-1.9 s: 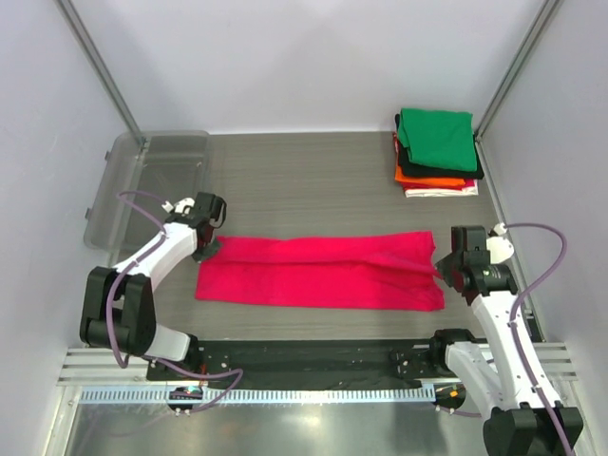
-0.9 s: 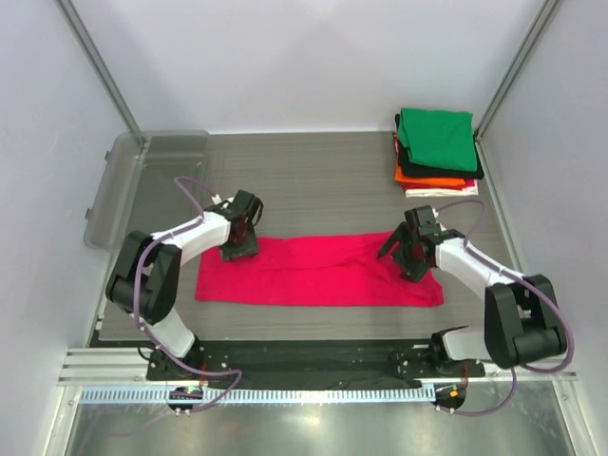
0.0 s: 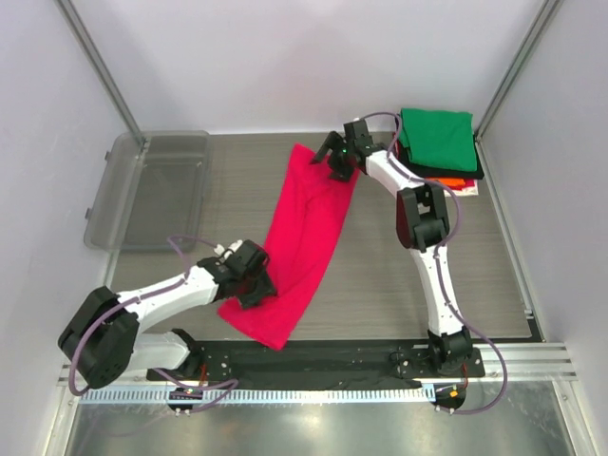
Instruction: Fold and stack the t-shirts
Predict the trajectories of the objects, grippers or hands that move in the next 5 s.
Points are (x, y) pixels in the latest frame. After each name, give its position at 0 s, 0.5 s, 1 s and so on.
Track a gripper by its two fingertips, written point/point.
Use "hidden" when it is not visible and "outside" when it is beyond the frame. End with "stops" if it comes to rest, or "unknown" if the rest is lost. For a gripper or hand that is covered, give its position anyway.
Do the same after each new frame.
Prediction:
pink-red t-shirt: (297, 245) (311, 238) (312, 237) (312, 237) (312, 237) (312, 237) (312, 237) (312, 237) (312, 223) (313, 211) (313, 205)
robot's left gripper: (261, 303)/(276, 295) (307, 303)/(322, 294) (297, 281)/(318, 273) (258, 309)/(277, 304) (263, 319)/(277, 314) (266, 332)/(279, 327) (272, 331)/(281, 327) (278, 330)/(278, 330) (282, 307)/(282, 307) (273, 253)/(273, 253) (276, 221)/(276, 221)
robot's right gripper: (312, 165)/(330, 178) (302, 151)/(317, 163) (308, 155)/(328, 167) (337, 280)/(361, 286) (344, 315)/(358, 319) (342, 323)/(352, 326) (346, 327)/(353, 330) (351, 330)/(351, 330) (350, 305)/(350, 305) (358, 246)/(358, 246) (353, 215)/(353, 215)

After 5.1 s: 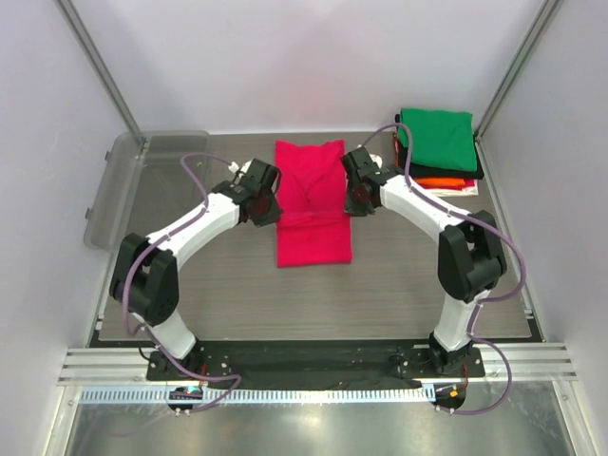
pink-red t-shirt: (313, 204) (313, 200) (313, 200) (313, 199) (313, 199) (313, 199) (313, 199) (313, 201) (320, 225) (323, 246) (322, 242)
robot's left gripper: (276, 219)/(276, 219) (277, 213)/(277, 213) (271, 203)/(282, 198) (257, 191)/(271, 183) (261, 259)/(275, 251) (273, 256)/(283, 250) (278, 257)/(284, 253) (284, 255)/(284, 255) (292, 273)/(292, 273) (281, 277)/(281, 277) (272, 237)/(272, 237)
robot's right gripper: (352, 214)/(352, 214) (349, 203)/(350, 203) (338, 193)/(356, 196) (345, 190)/(367, 195) (346, 254)/(361, 261) (346, 255)/(352, 257) (347, 255)/(350, 256) (350, 257)/(350, 257) (369, 269)/(370, 269) (382, 275)/(382, 275) (371, 235)/(371, 235)

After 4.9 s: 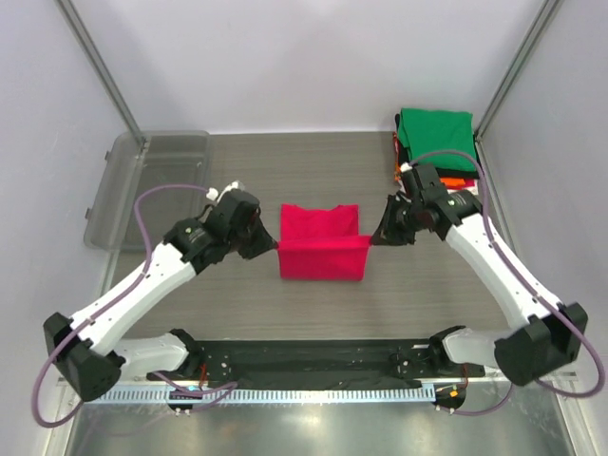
pink-red t-shirt: (322, 243) (321, 238) (319, 228) (318, 227) (317, 227) (317, 227) (317, 227) (317, 227) (317, 229) (324, 225) (372, 180)
robot's left gripper: (275, 243)/(275, 243) (276, 210)/(276, 210) (279, 196)/(280, 196) (256, 203)/(276, 193) (245, 248)/(264, 239) (232, 261)/(252, 252) (220, 263)/(242, 257) (210, 260)/(232, 255) stops
robot's right gripper: (375, 241)/(375, 242) (366, 206)/(366, 206) (356, 191)/(365, 194) (362, 207)/(387, 217) (357, 253)/(367, 257) (327, 275)/(334, 276) (335, 210)/(361, 218) (339, 199)/(361, 208) (339, 203)/(344, 206) (348, 198)/(348, 198) (386, 146)/(387, 146)

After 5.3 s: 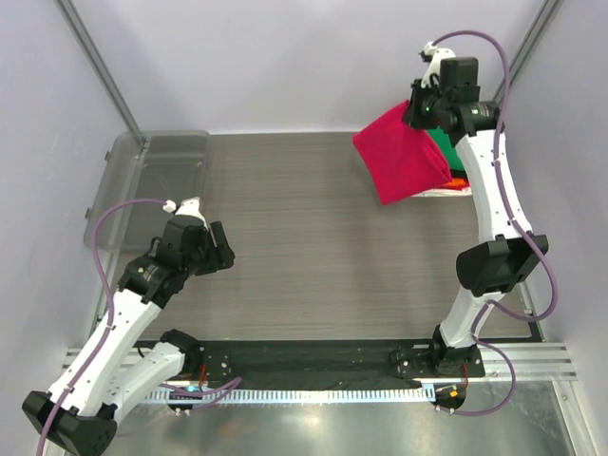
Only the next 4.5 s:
pink-red t-shirt: (402, 153) (418, 116) (426, 121) (438, 130) (442, 137) stops
clear plastic bin: (149, 190) (149, 190) (149, 190) (149, 190) (149, 190) (149, 190) (149, 190) (149, 190) (153, 185) (160, 178)
robot's left gripper: (210, 258)/(232, 253) (211, 259)/(234, 254) (214, 260)/(236, 255) (215, 262)/(238, 257) (217, 263)/(238, 259) (214, 261)/(237, 256) (201, 256)/(228, 250) (181, 251)/(216, 243) (170, 251)/(201, 241) (183, 232)/(214, 226)
robot's right gripper: (406, 118)/(408, 118) (427, 79)/(429, 79) (444, 83)/(446, 83) (460, 98)/(461, 98) (472, 117)/(481, 120) (473, 101)/(499, 114) (465, 104)/(492, 120) (385, 216)/(408, 225) (394, 240)/(419, 248) (402, 234)/(429, 247)

